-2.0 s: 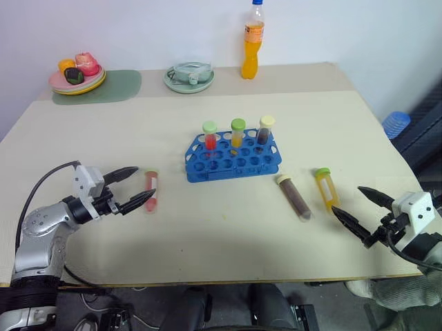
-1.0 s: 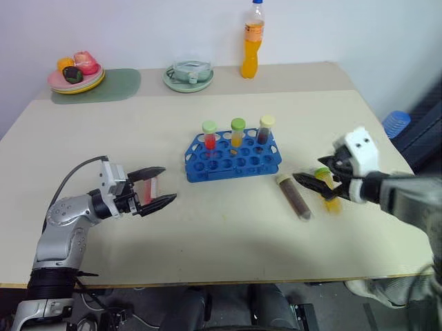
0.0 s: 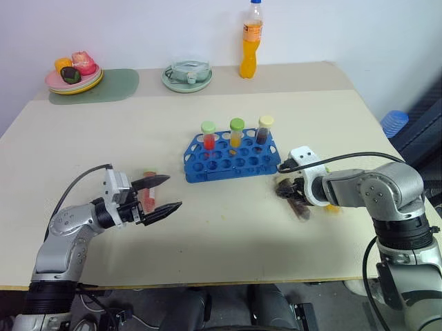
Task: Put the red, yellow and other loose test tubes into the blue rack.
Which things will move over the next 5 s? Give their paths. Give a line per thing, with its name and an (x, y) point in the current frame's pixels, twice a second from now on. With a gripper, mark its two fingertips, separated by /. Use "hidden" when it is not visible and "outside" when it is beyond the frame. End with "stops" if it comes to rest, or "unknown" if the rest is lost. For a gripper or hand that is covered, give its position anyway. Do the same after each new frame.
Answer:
dark brown test tube with cream cap: (294, 198) (290, 208) (281, 180) (273, 153) (267, 140) (267, 145) (267, 151) (268, 152) (271, 153) stops
yellow test tube with green cap: (329, 190) (329, 190) (329, 190) (329, 190) (329, 190) (329, 190) (329, 190) (329, 190) (329, 190) (329, 190) (314, 187)
left gripper: (171, 177)/(182, 202) (168, 179)/(181, 205) (173, 173)/(187, 197) (178, 166)/(193, 190) (184, 159)/(198, 183) (187, 157)/(201, 181) (187, 158)/(202, 182) (188, 160)/(203, 183) (191, 162)/(205, 187) (191, 165)/(205, 189) (192, 165)/(205, 190)
right gripper: (277, 192)/(291, 182) (272, 203)/(280, 190) (267, 173)/(280, 165) (263, 143)/(280, 140) (259, 129)/(278, 128) (260, 134)/(278, 133) (249, 145)/(275, 132) (265, 160)/(292, 138) (302, 169)/(329, 160) (310, 181)/(336, 177) (295, 184)/(318, 178)

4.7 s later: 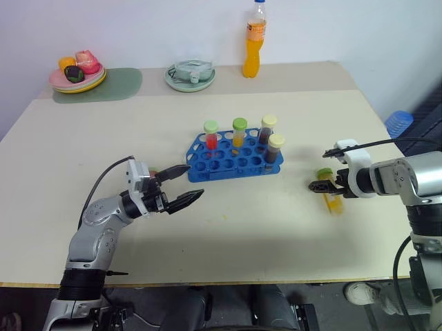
yellow test tube with green cap: (329, 190) (304, 185) (278, 180) (252, 171) (247, 160) (242, 149) (241, 145) (242, 147) (244, 149) (241, 152) (240, 155)
left gripper: (192, 165)/(205, 190) (192, 165)/(205, 190) (192, 165)/(205, 190) (191, 165)/(205, 189) (189, 162)/(203, 185) (186, 159)/(201, 181) (185, 158)/(200, 180) (185, 158)/(200, 180) (185, 158)/(200, 180) (174, 151)/(191, 167) (163, 147)/(179, 157)
right gripper: (309, 186)/(334, 181) (286, 183)/(307, 176) (264, 180)/(281, 170) (240, 172)/(255, 161) (236, 158)/(252, 150) (232, 144)/(250, 139) (230, 142)/(249, 140) (230, 149)/(250, 148) (227, 153)/(253, 148) (237, 168)/(259, 154) (249, 181)/(267, 158)

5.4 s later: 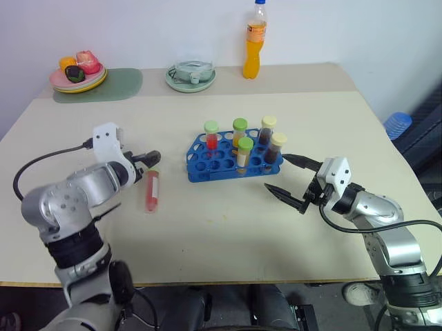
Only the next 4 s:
red test tube with pale green cap: (151, 190) (151, 190) (151, 190) (145, 190) (150, 178) (189, 116) (215, 148) (216, 153) (214, 157)
left gripper: (155, 153)/(160, 157) (153, 154)/(165, 164) (144, 169)/(164, 176) (141, 176)/(157, 176) (145, 166)/(161, 167) (183, 105)/(200, 108) (210, 140)/(224, 146) (211, 147)/(227, 152) (206, 139)/(226, 157)
right gripper: (264, 183)/(281, 155) (268, 210)/(276, 176) (270, 211)/(278, 177) (268, 208)/(278, 174) (265, 206)/(275, 173) (264, 203)/(275, 172) (279, 205)/(294, 174) (280, 203)/(295, 173) (278, 197)/(297, 170)

